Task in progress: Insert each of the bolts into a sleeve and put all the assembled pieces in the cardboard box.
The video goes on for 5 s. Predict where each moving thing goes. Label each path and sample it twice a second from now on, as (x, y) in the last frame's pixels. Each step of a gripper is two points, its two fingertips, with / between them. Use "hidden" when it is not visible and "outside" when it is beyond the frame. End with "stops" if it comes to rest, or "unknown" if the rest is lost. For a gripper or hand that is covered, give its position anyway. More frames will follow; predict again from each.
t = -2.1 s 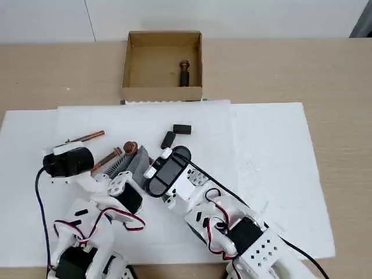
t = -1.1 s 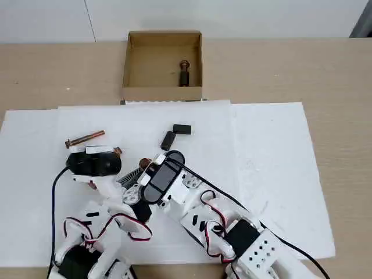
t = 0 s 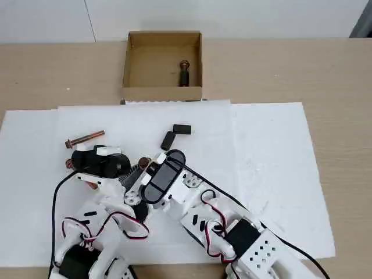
copper bolt: (154, 172) (153, 171) hidden hidden hidden hidden (176, 73) hidden hidden hidden hidden
left gripper: (142, 163)/(152, 167) (141, 163)/(155, 171) (141, 165)/(166, 181) (131, 159)/(152, 171) (115, 154)/(123, 155) (111, 159)/(119, 160) (106, 164)/(114, 166) (105, 165)/(113, 167) (104, 166)/(111, 168) (101, 167)/(108, 168) (99, 167)/(106, 169)
right gripper: (155, 181)/(164, 172) (155, 181)/(164, 172) (155, 181)/(164, 172) (159, 177)/(168, 168) (166, 163)/(175, 154) (169, 126)/(179, 119) (172, 89)/(183, 84) (168, 76)/(179, 69) (166, 75)/(178, 66) (166, 77)/(181, 68) (166, 80)/(184, 69)

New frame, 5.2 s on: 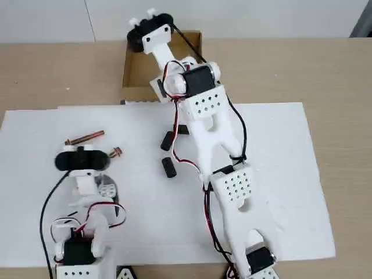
black sleeve: (169, 167) (169, 167) (169, 167) (169, 167) (169, 167) (169, 167) (166, 170) hidden (219, 152) (230, 158) (238, 165)
left gripper: (98, 167)/(105, 169) (94, 168)/(101, 169) (90, 169)/(97, 169) (88, 169)/(95, 169) (88, 169)/(95, 169) (88, 169)/(95, 169) (88, 169)/(95, 169) (88, 169)/(95, 169) (82, 158)/(90, 157) (71, 145)/(80, 145) (80, 151)/(93, 155)
right gripper: (166, 81)/(185, 69) (164, 103)/(184, 93) (163, 125)/(183, 117) (161, 143)/(181, 136) (158, 156)/(178, 147) (155, 169)/(176, 159) (158, 171)/(171, 164) (166, 152)/(178, 148) (195, 147)/(208, 146) (224, 155)/(237, 156) (233, 161)/(245, 164)

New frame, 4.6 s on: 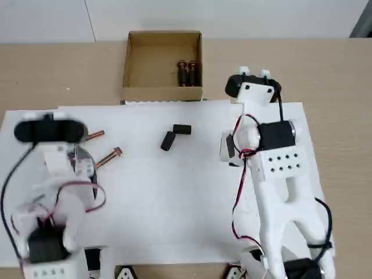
copper bolt: (106, 160) (106, 160) (106, 160) (106, 160) (106, 160) (106, 160) hidden hidden (101, 144) (103, 156) (112, 158)
black sleeve: (234, 160) (239, 166) (239, 166) (239, 166) (239, 166) (239, 166) hidden hidden (246, 163) (242, 159) (222, 163)
left gripper: (69, 144)/(77, 144) (83, 152)/(97, 158) (90, 146)/(105, 162) (99, 146)/(113, 162) (104, 148)/(114, 160) (108, 151)/(114, 158) (103, 141)/(110, 147) (96, 129)/(104, 133) (96, 140)/(105, 143) (98, 154)/(107, 155) (107, 154)/(117, 153)
right gripper: (228, 156)/(241, 159) (234, 163)/(246, 166) (233, 162)/(246, 165) (233, 162)/(246, 165) (233, 162)/(246, 165) (233, 162)/(246, 165) (237, 162)/(251, 165) (243, 163)/(256, 165) (241, 165)/(254, 166) (236, 162)/(249, 163) (216, 167)/(229, 165)

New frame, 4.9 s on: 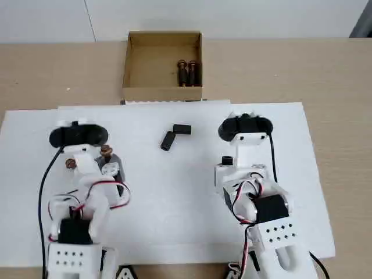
copper bolt: (108, 157) (128, 161) (135, 166) (148, 166) (158, 159) (159, 166) (164, 171) (170, 181) (178, 184) hidden hidden
black sleeve: (227, 162) (203, 169) (183, 183) hidden hidden hidden hidden hidden hidden hidden hidden
left gripper: (103, 153)/(113, 153) (122, 155)/(132, 152) (127, 159)/(134, 155) (139, 158)/(147, 154) (148, 152)/(157, 147) (152, 159)/(161, 156) (157, 164)/(166, 161) (162, 174)/(172, 172) (157, 166)/(180, 170) (139, 158)/(165, 163) (112, 161)/(120, 162)
right gripper: (221, 166)/(234, 164) (198, 173)/(210, 169) (177, 185)/(188, 179) (178, 198)/(188, 189) (177, 198)/(187, 188) (176, 198)/(185, 188) (176, 198)/(185, 188) (175, 198)/(184, 189) (178, 195)/(187, 186) (185, 190)/(195, 182) (206, 174)/(218, 168)

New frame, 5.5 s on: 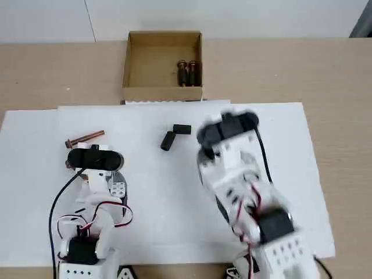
copper bolt: hidden (171, 73) hidden hidden hidden hidden (158, 68) stops
black sleeve: (210, 153) (179, 91) hidden hidden hidden hidden (169, 76) hidden hidden hidden hidden
right gripper: (204, 157)/(216, 151) (174, 94)/(185, 89) (163, 76)/(173, 69) (161, 75)/(172, 63) (160, 78)/(175, 62) (165, 90)/(181, 80) (168, 105)/(185, 100) (162, 123)/(180, 122) (159, 131)/(177, 130) (159, 137)/(176, 136) (160, 138)/(175, 137)

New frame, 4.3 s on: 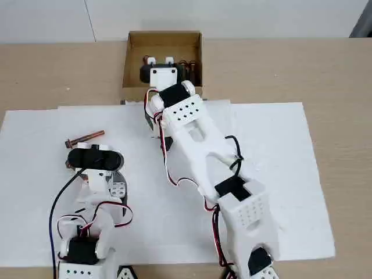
black sleeve: (168, 141) (168, 141) (168, 141) (168, 142) (169, 132) hidden hidden hidden hidden (257, 175) (257, 175)
left gripper: (109, 164)/(117, 166) (109, 164)/(117, 166) (109, 164)/(117, 166) (109, 164)/(117, 166) (109, 164)/(117, 166) (103, 155)/(112, 156) (94, 150)/(103, 150) (83, 156)/(93, 152) (70, 164)/(83, 156) (64, 171)/(78, 160) (67, 172)/(80, 162)
right gripper: (158, 136)/(176, 135) (159, 137)/(175, 137) (161, 139)/(175, 138) (162, 140)/(175, 139) (163, 130)/(176, 129) (178, 125)/(191, 125) (210, 143)/(224, 146) (232, 161)/(245, 164) (243, 170)/(256, 175) (250, 176)/(263, 181) (250, 176)/(263, 181)

